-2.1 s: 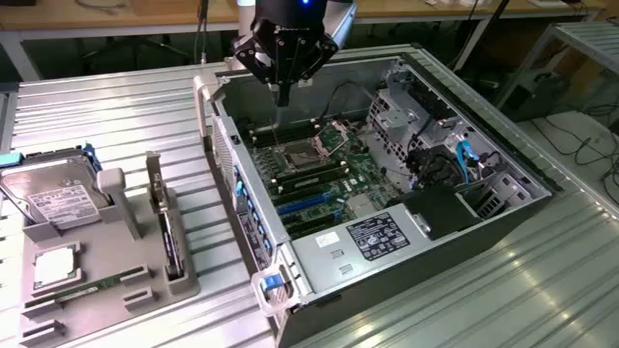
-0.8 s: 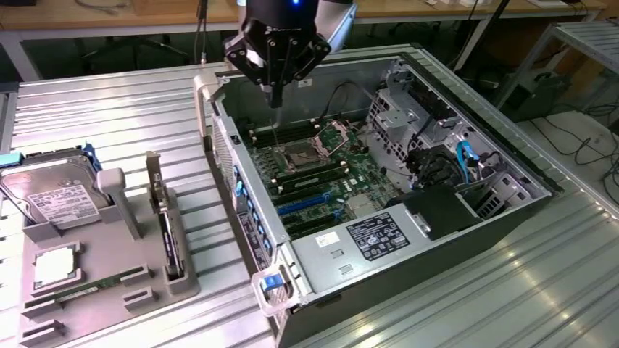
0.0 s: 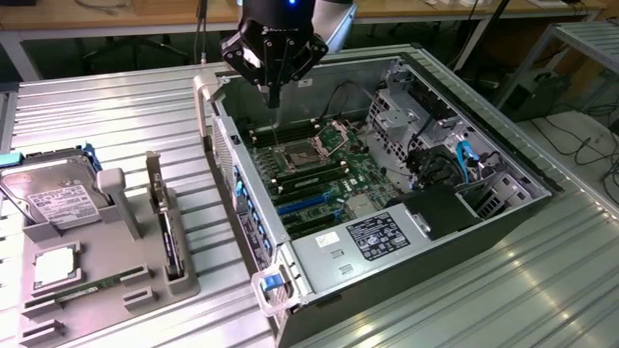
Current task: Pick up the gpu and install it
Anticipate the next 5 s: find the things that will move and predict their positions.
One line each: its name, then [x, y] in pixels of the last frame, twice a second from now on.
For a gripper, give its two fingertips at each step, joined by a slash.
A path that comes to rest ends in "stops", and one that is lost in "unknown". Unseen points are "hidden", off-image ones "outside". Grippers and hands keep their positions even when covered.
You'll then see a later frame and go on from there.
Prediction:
gripper: [272, 104]/[272, 104] [270, 104]/[269, 104] [267, 105]/[267, 105] [265, 105]/[265, 105] [263, 106]/[263, 106] [261, 106]/[260, 106] [259, 106]/[258, 106] [256, 107]/[256, 107] [253, 108]/[253, 108] [251, 108]/[250, 108] [248, 109]/[247, 109]

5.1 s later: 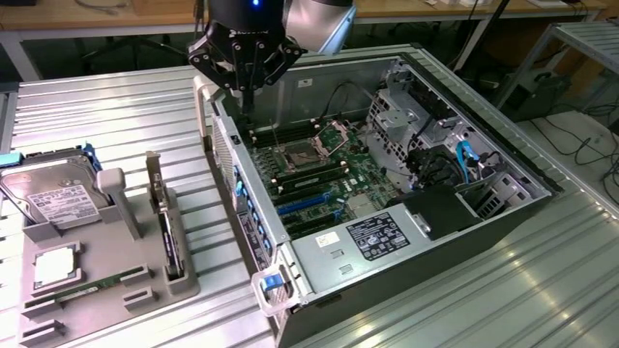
gripper: [247, 109]/[247, 109] [245, 109]/[245, 109] [243, 110]/[243, 110] [240, 110]/[240, 110] [238, 111]/[238, 111] [235, 111]/[235, 111] [233, 112]/[232, 112] [230, 112]/[230, 113] [227, 113]/[227, 113] [225, 114]/[224, 114] [222, 115]/[221, 115]

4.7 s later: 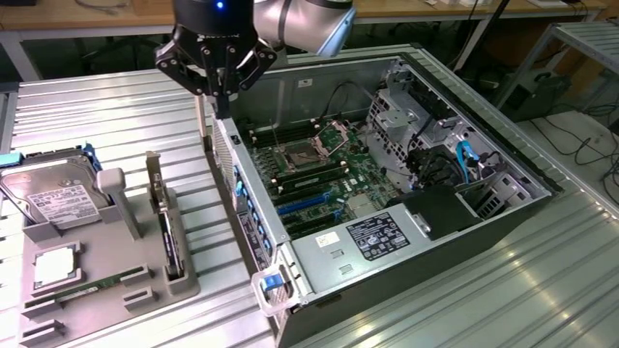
gripper: [224, 114]/[223, 114] [220, 115]/[220, 115] [217, 116]/[217, 116] [214, 117]/[213, 117] [210, 118]/[210, 118] [207, 119]/[206, 119] [202, 120]/[202, 120] [199, 120]/[198, 121] [195, 121]/[195, 121] [191, 122]/[190, 123] [185, 124]/[184, 124]

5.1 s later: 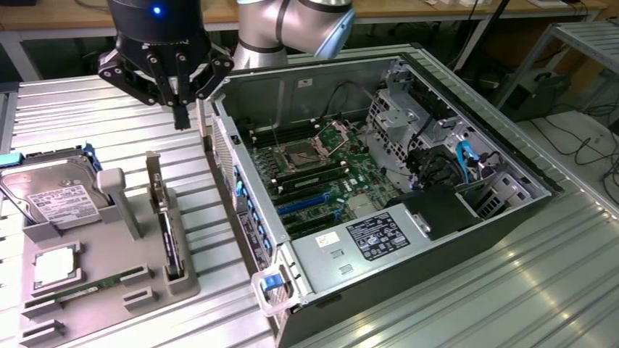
gripper: [183, 124]/[183, 124] [176, 127]/[175, 127] [166, 131]/[166, 131] [158, 135]/[158, 135] [151, 138]/[150, 138] [142, 141]/[141, 141] [130, 146]/[129, 146] [126, 147]/[125, 147] stops

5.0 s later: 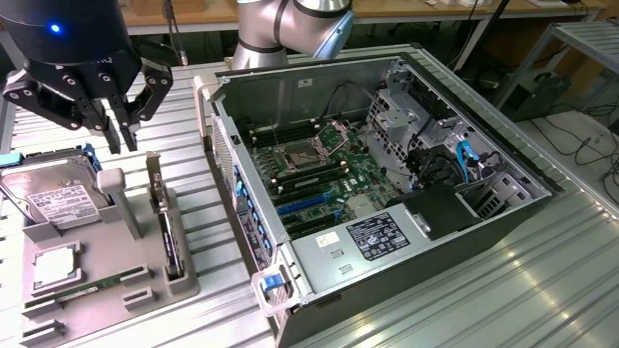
gripper: [129, 147]/[122, 148] [141, 144]/[109, 149] [149, 141]/[99, 149] [152, 142]/[96, 153] [153, 144]/[97, 155] [153, 147]/[99, 158] [154, 150]/[100, 161] [155, 152]/[101, 163] [156, 156]/[103, 167] stops

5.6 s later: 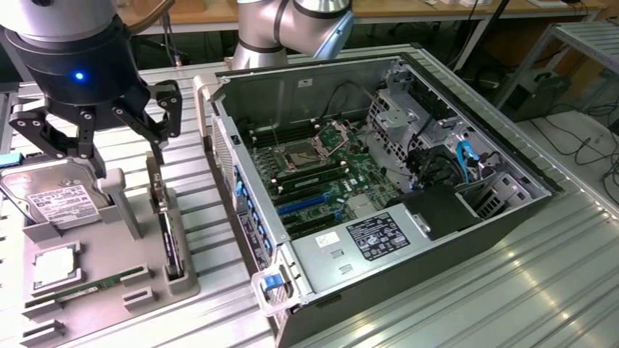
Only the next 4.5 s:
gripper: [158, 161]/[105, 172] [158, 163]/[106, 174] [159, 164]/[107, 176] [159, 166]/[108, 177] [160, 168]/[109, 179] [160, 170]/[110, 182] [161, 172]/[111, 184] [162, 176]/[112, 188] [164, 180]/[114, 192] [167, 180]/[117, 192]

